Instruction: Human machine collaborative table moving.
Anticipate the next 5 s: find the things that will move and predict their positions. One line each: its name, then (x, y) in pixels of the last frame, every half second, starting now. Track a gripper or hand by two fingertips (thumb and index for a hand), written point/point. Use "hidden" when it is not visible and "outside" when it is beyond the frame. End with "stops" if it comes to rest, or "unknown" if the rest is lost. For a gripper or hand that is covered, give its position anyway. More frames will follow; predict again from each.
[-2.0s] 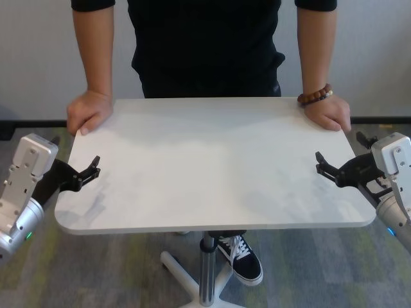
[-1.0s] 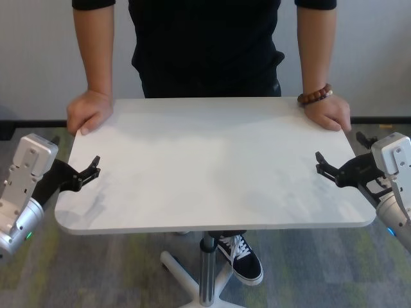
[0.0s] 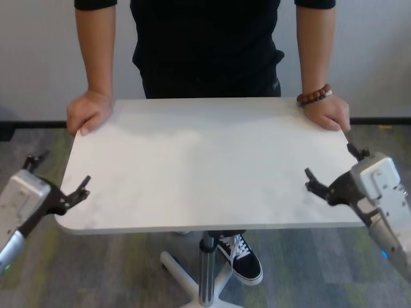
left gripper: (48, 152)/(89, 177) (29, 185)/(69, 219) (43, 222)/(77, 261) (56, 225)/(85, 264) (67, 225)/(91, 263) (79, 225)/(98, 261) (87, 221)/(102, 257) (96, 214)/(110, 252) (109, 208)/(122, 245) (119, 207)/(131, 242) (111, 200)/(125, 234)
right gripper: (349, 145)/(307, 169) (335, 181)/(298, 214) (332, 207)/(298, 244) (331, 213)/(300, 250) (329, 217)/(302, 255) (328, 220)/(304, 259) (328, 220)/(306, 260) (328, 220)/(307, 259) (333, 218)/(310, 256) (332, 216)/(309, 254) (328, 215)/(307, 254)

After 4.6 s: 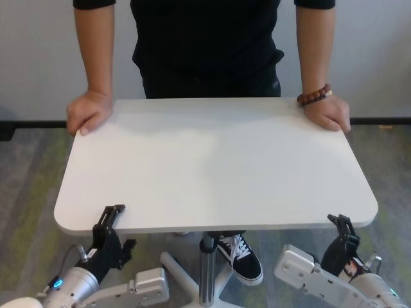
left gripper: (120, 207)/(132, 242) (110, 199)/(124, 234) (105, 197)/(119, 230) (103, 197)/(118, 229) (102, 196)/(117, 228) (100, 194)/(116, 227) (98, 191)/(113, 225) stops
right gripper: (331, 216)/(309, 254) (328, 215)/(306, 253) (328, 214)/(306, 252) (328, 214)/(306, 252) (326, 214)/(304, 252) (325, 214)/(303, 251) (324, 210)/(303, 249) (326, 205)/(307, 243) (324, 207)/(307, 244) (322, 209)/(306, 244) (323, 203)/(308, 239)
hand on the left: (83, 133)/(73, 135) (85, 131)/(75, 133) (87, 129)/(76, 131) (87, 128)/(77, 130) (87, 128)/(76, 129) (86, 127)/(76, 129) (86, 126)/(76, 128) (86, 125)/(77, 127) stops
hand on the right: (338, 129)/(348, 132) (340, 132)/(350, 134) (342, 133)/(352, 136) stops

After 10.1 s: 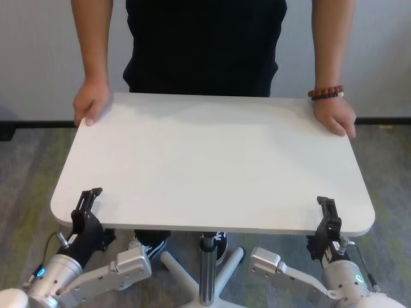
white rolling table: (213, 175) (213, 175) (213, 175) (213, 175) (213, 175) (213, 175) (213, 175) (213, 174) (213, 174) (211, 171) (207, 164)
left gripper: (97, 190)/(112, 224) (100, 193)/(110, 218) (102, 198)/(107, 208) (103, 199)/(107, 207) (103, 199)/(107, 207) (103, 199)/(107, 207) (103, 199)/(107, 207) (103, 199)/(106, 207) (102, 199)/(106, 207) (96, 193)/(100, 202) (83, 184)/(87, 192)
right gripper: (322, 198)/(309, 234) (320, 202)/(312, 226) (319, 207)/(316, 217) (319, 207)/(316, 216) (319, 207)/(316, 216) (319, 207)/(316, 216) (319, 207)/(316, 216) (319, 207)/(316, 216) (319, 208)/(316, 217) (318, 203)/(314, 212) (317, 193)/(314, 202)
hand on the left: (89, 124)/(78, 126) (89, 124)/(78, 126) (89, 124)/(78, 126) (89, 124)/(78, 126) (89, 124)/(78, 126) (89, 124)/(78, 126) (89, 124)/(78, 126) (88, 123)/(78, 126) (88, 123)/(77, 125) (86, 120)/(75, 121) (82, 115)/(73, 115)
hand on the right: (343, 134)/(353, 138) (343, 134)/(353, 138) (344, 135)/(353, 139) (344, 135)/(353, 139) (344, 135)/(353, 138) (344, 135)/(353, 138) (344, 135)/(353, 138) (344, 135)/(353, 138) (344, 134)/(354, 138) (344, 131)/(352, 134) (341, 123)/(347, 128)

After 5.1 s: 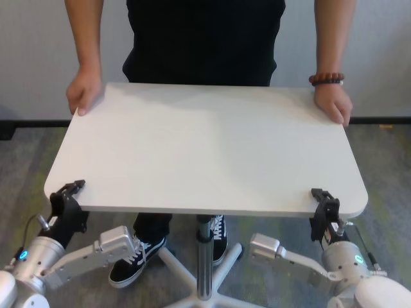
white rolling table: (207, 162) (208, 153) (211, 147) (213, 141) (216, 136) (213, 135) (210, 135) stops
left gripper: (80, 182)/(84, 191) (76, 168)/(80, 176) (83, 158)/(87, 166) (93, 149)/(96, 158) (103, 141)/(106, 149) (106, 141)/(109, 149) (109, 141)/(112, 149) stops
right gripper: (317, 191)/(313, 200) (317, 175)/(314, 184) (312, 166)/(309, 175) (306, 159)/(304, 168) (301, 152)/(298, 160) (294, 150)/(292, 158) (288, 147)/(286, 156) stops
hand on the left: (81, 114)/(73, 114) (84, 105)/(76, 105) (90, 98)/(81, 98) (96, 91)/(88, 91) (102, 83)/(94, 83) (100, 84)/(91, 84) stops
hand on the right: (341, 122)/(346, 126) (341, 111)/(346, 116) (340, 105)/(346, 109) (340, 99)/(345, 104) (339, 94)/(344, 98) (333, 93)/(338, 97) (327, 91)/(333, 95) stops

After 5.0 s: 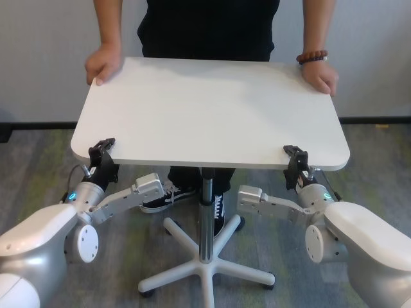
left gripper: (110, 140)/(114, 148) (110, 140)/(113, 148) (110, 140)/(113, 148) (109, 138)/(114, 149) (108, 135)/(117, 155) (106, 132)/(118, 160) stops
right gripper: (288, 147)/(286, 155) (289, 147)/(286, 155) (289, 147)/(286, 155) (289, 146)/(286, 158) (289, 144)/(283, 166) (288, 143)/(280, 173) (286, 147)/(277, 179) (270, 162)/(263, 197) (265, 175)/(258, 210) (265, 175)/(257, 211) (268, 177)/(260, 213)
hand on the left: (99, 84)/(90, 84) (99, 84)/(90, 84) (100, 83)/(90, 84) (100, 83)/(90, 84) (102, 80)/(92, 83) (105, 80)/(94, 84) (107, 81)/(97, 85) (109, 81)/(98, 85) (107, 81)/(97, 85) (106, 81)/(95, 85) (106, 77)/(95, 80)
hand on the right: (328, 92)/(333, 96) (327, 91)/(334, 96) (326, 91)/(335, 96) (299, 80)/(326, 86) (271, 69)/(308, 79) (260, 64)/(307, 78) (263, 66)/(310, 81) (263, 66)/(311, 81) (262, 66)/(310, 81) stops

